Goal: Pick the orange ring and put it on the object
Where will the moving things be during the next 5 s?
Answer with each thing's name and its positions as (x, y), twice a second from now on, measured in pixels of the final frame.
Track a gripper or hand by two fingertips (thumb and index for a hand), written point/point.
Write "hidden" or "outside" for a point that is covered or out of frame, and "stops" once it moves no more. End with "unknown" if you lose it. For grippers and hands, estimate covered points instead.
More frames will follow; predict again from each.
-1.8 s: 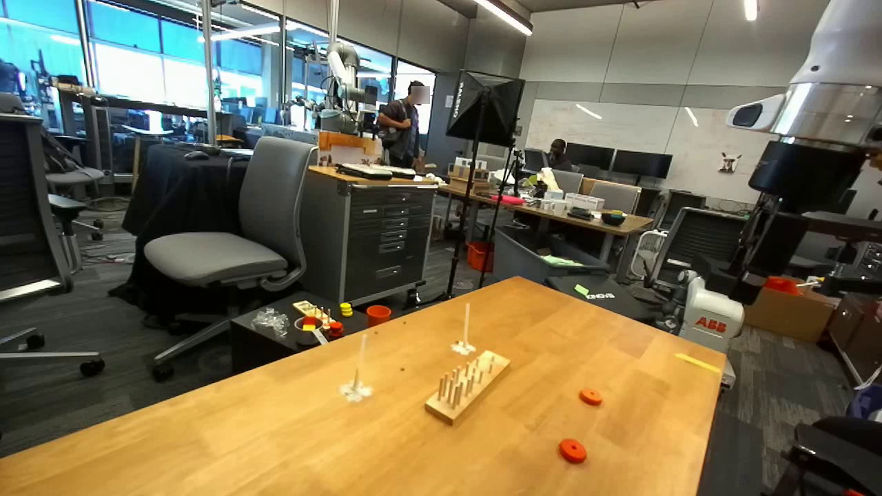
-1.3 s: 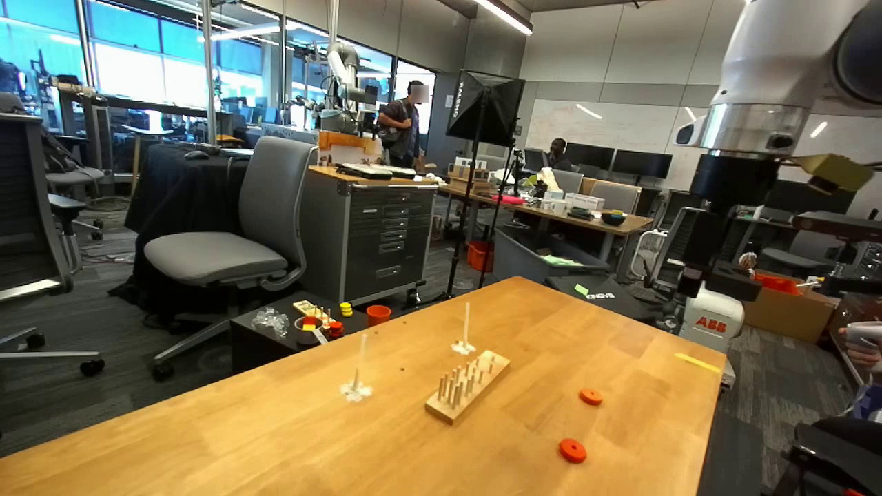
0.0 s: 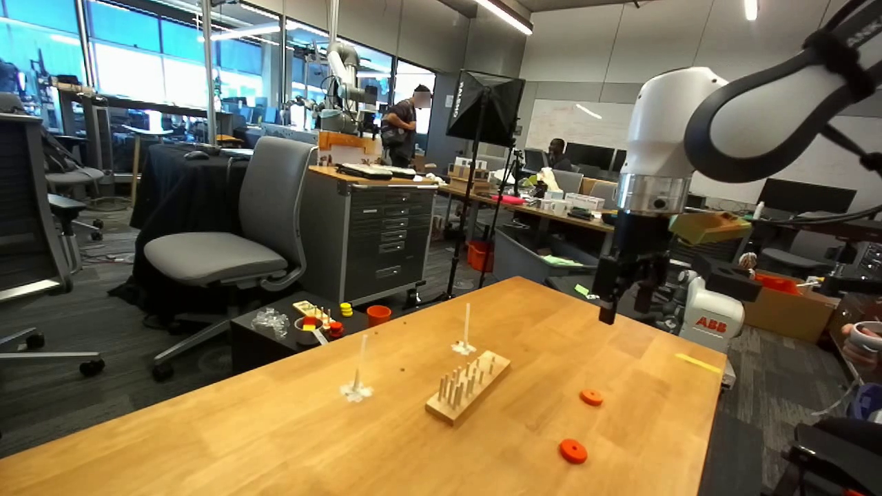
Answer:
hand holding controller: (863, 332)/(850, 343) outside (857, 303)/(845, 316) (848, 295)/(834, 305) (857, 296)/(844, 309) (864, 297)/(853, 314) (865, 301)/(855, 319) (865, 308)/(853, 324) (873, 325)/(861, 344) (878, 344)/(870, 363) (878, 331)/(872, 351)
gripper: (639, 311)/(608, 322) (631, 345)/(599, 360) (648, 357)/(621, 380) (639, 345)/(624, 377) (619, 337)/(622, 375) (597, 337)/(610, 375) (612, 370)/(644, 407) (609, 381)/(654, 409) (594, 364)/(632, 387) (582, 376)/(613, 400) (575, 385)/(599, 406)

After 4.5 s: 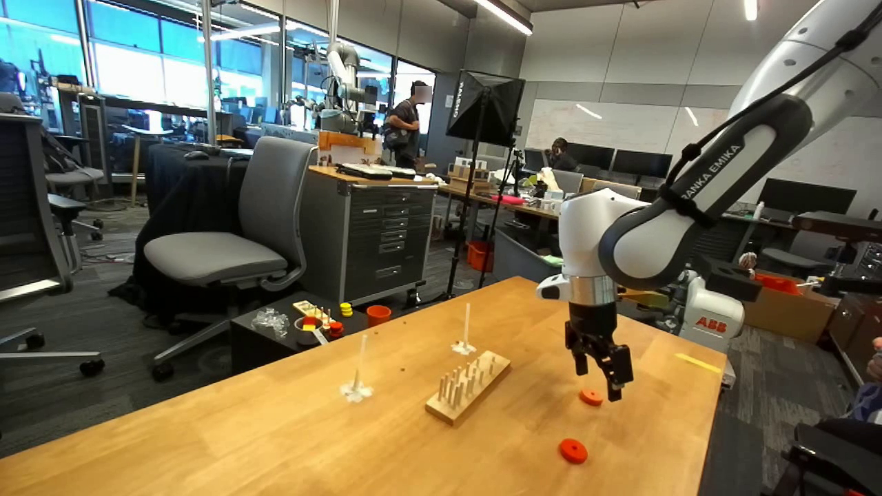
orange ring: (590, 397) (593, 397) (597, 397) (596, 391) (578, 369) (551, 348) (524, 338) (508, 345) (499, 351) (496, 357) (491, 362)
hand holding controller: (878, 344)/(870, 364) (878, 332)/(871, 352) (878, 320)/(873, 339) (856, 306)/(844, 325) (816, 311)/(801, 327) (787, 329)/(776, 346) (775, 348)/(770, 365) (776, 357)/(772, 374) (779, 362)/(775, 379) stops
gripper: (583, 375)/(614, 399) (575, 384)/(600, 406) (588, 392)/(601, 403) (594, 392)/(609, 402) (574, 370)/(588, 379) (546, 345)/(556, 354) (522, 337)/(527, 345) (507, 345)/(508, 353) (501, 350)/(501, 357) (497, 356)/(497, 363) (491, 363)/(491, 370)

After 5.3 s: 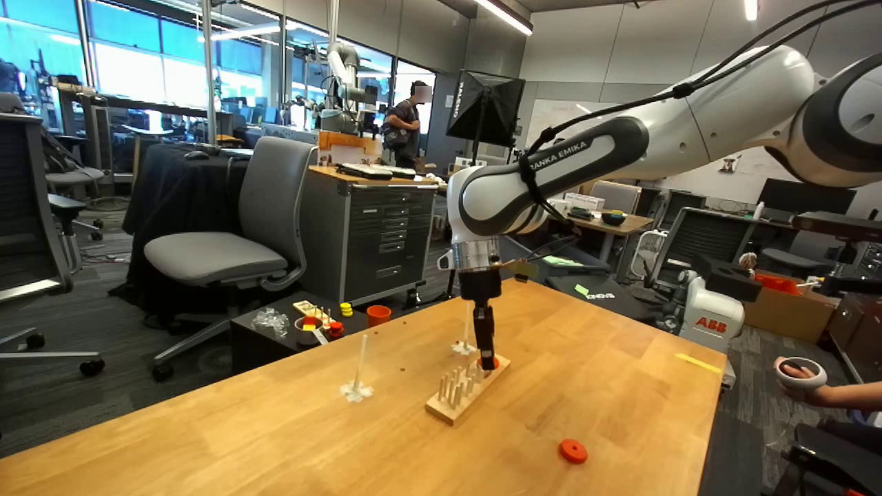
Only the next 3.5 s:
hand holding controller: (784, 366)/(779, 384) (788, 369)/(783, 387) (792, 372)/(787, 390) (798, 344)/(791, 361) (806, 293)/(794, 311) (815, 269)/(802, 286) (817, 265)/(803, 281) (819, 262)/(803, 278)
gripper: (490, 362)/(490, 369) (492, 362)/(491, 369) (495, 366)/(495, 373) (499, 365)/(498, 375) (502, 338)/(505, 349) (520, 298)/(528, 307) (531, 278)/(543, 290) (539, 281)/(555, 294)

